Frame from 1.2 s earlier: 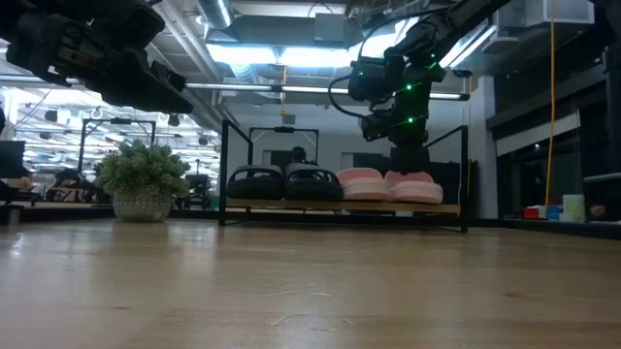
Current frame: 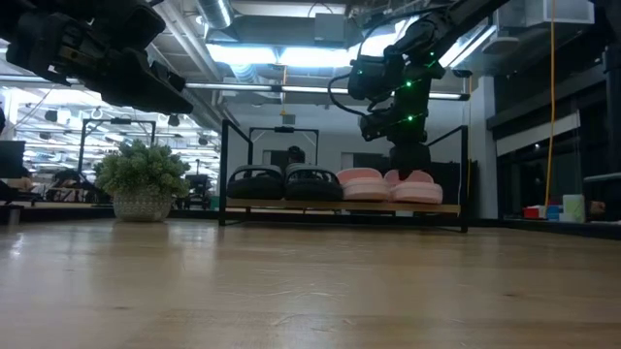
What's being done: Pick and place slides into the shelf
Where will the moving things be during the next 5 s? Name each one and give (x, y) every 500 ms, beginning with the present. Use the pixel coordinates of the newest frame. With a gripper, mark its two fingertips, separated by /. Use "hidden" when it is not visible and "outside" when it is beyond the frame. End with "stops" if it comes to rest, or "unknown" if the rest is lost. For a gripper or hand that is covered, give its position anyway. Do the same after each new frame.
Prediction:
robot's left gripper: (190, 109)/(190, 109) (190, 109)/(190, 109) (190, 109)/(190, 109) (192, 110)/(192, 110) (186, 69)/(186, 69) (163, 32)/(163, 32) (158, 63)/(158, 63) (158, 75)/(158, 75) (161, 83)/(161, 83) stops
robot's right gripper: (404, 183)/(404, 173) (401, 175)/(399, 163) (372, 124)/(375, 119) (359, 110)/(360, 110) (333, 74)/(333, 74) (367, 42)/(367, 42) (391, 74)/(390, 75) (408, 72)/(407, 73) (446, 75)/(445, 75) (456, 85)/(455, 86) (456, 91)/(455, 92)

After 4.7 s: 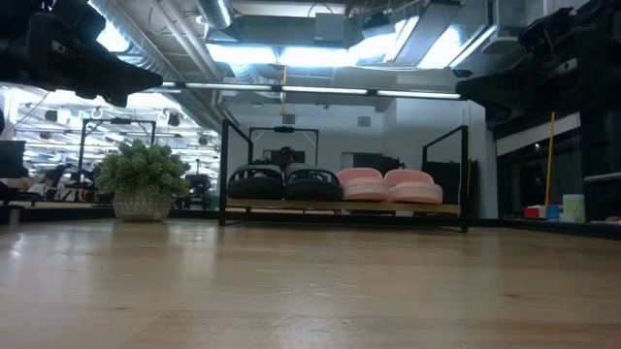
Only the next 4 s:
robot's right gripper: (456, 91)/(455, 92) (456, 88)/(455, 89) (486, 67)/(484, 69) (509, 93)/(506, 95) (520, 71)/(517, 73) stops

